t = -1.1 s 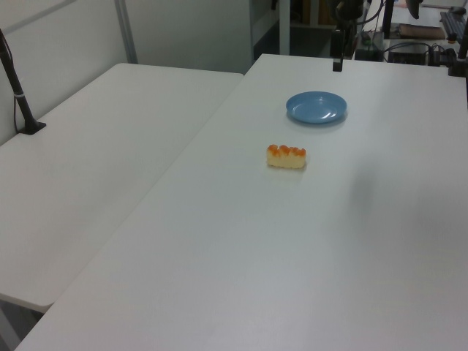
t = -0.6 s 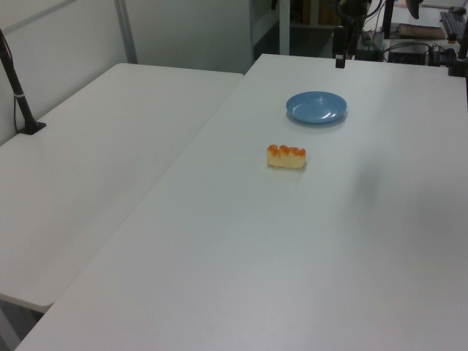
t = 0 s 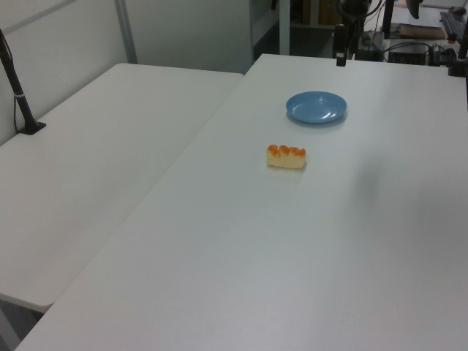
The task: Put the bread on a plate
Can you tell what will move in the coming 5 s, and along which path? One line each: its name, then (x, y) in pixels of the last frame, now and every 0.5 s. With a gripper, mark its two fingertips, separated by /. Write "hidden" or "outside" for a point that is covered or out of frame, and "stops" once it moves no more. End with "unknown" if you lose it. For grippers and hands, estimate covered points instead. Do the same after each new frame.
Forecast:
yellow bread with orange top: (286, 156) (286, 156) (286, 156) (285, 156) (282, 155) (282, 155) (282, 155) (282, 155) (282, 153) (288, 131) (305, 89)
gripper: (352, 54)/(341, 66) (338, 67)/(327, 80) (316, 103)/(305, 115) (294, 139)/(281, 153) (278, 147)/(264, 161) (280, 141)/(267, 156) (287, 132)/(277, 148) (289, 142)/(281, 158) (286, 152)/(283, 158) (290, 121)/(287, 128) (310, 85)/(307, 92)

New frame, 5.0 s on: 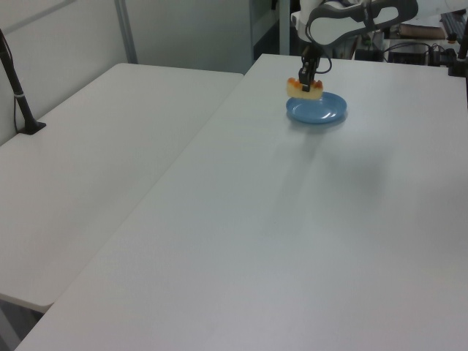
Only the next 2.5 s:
yellow bread with orange top: (304, 89) (315, 90) (316, 104) stops
gripper: (309, 85)/(305, 92) (321, 85)/(316, 92) (319, 91)/(311, 104) (322, 71)/(311, 86) (340, 52)/(331, 62) (347, 46)/(338, 56)

